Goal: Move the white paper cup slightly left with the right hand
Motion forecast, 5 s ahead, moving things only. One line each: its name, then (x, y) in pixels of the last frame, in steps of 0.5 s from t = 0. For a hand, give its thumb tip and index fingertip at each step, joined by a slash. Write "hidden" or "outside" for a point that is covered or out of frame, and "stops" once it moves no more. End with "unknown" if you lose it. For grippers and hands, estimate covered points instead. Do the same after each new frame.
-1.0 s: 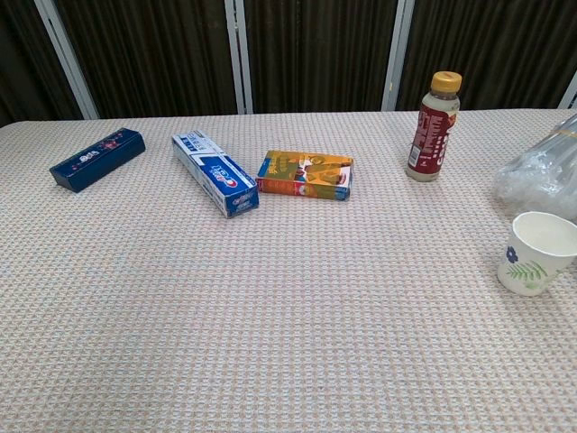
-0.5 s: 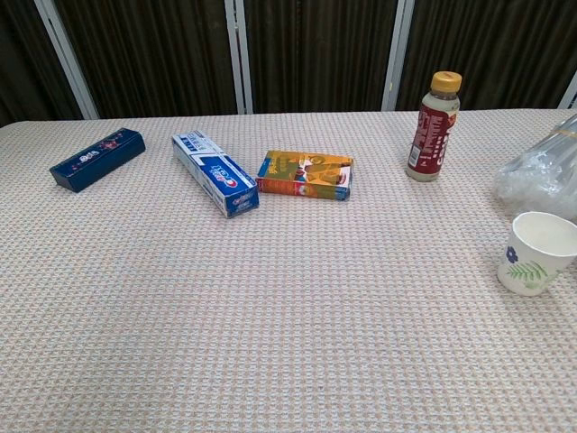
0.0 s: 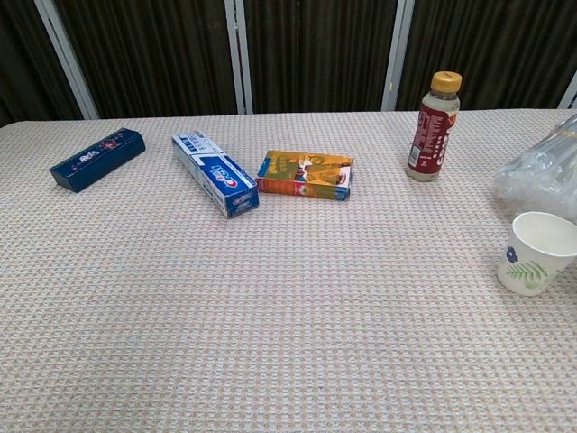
white paper cup: (536, 253) (536, 253) (537, 253) (540, 255) (515, 246) (462, 229) (468, 241) (487, 240) (487, 238) (485, 240) (454, 234)
right robot hand: outside (575, 233)/(526, 160) (558, 268)/(505, 190) (556, 274)/(518, 223) (524, 263)/(500, 219) (468, 245)/(453, 200) (476, 259)/(467, 218) (497, 262)/(487, 213) (481, 269)/(459, 215) (465, 268)/(453, 225) (429, 255)/(427, 212)

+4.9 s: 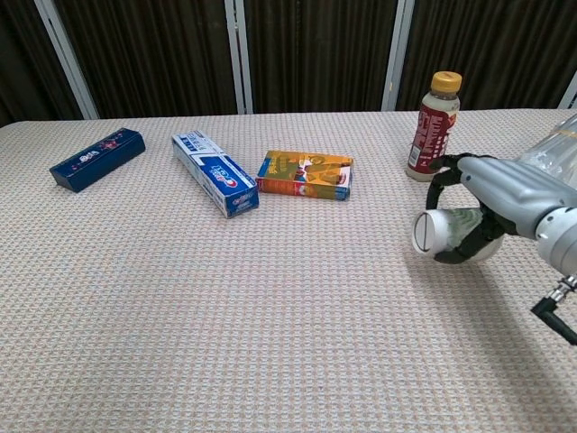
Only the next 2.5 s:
white paper cup: (460, 235) (431, 233) (434, 241) (454, 250) (462, 253) (463, 253)
right robot hand: (435, 258)/(431, 215) (404, 244)/(413, 201) (407, 245)/(422, 202) (437, 255)/(455, 204) (474, 246)/(487, 165) (523, 178)/(534, 69)

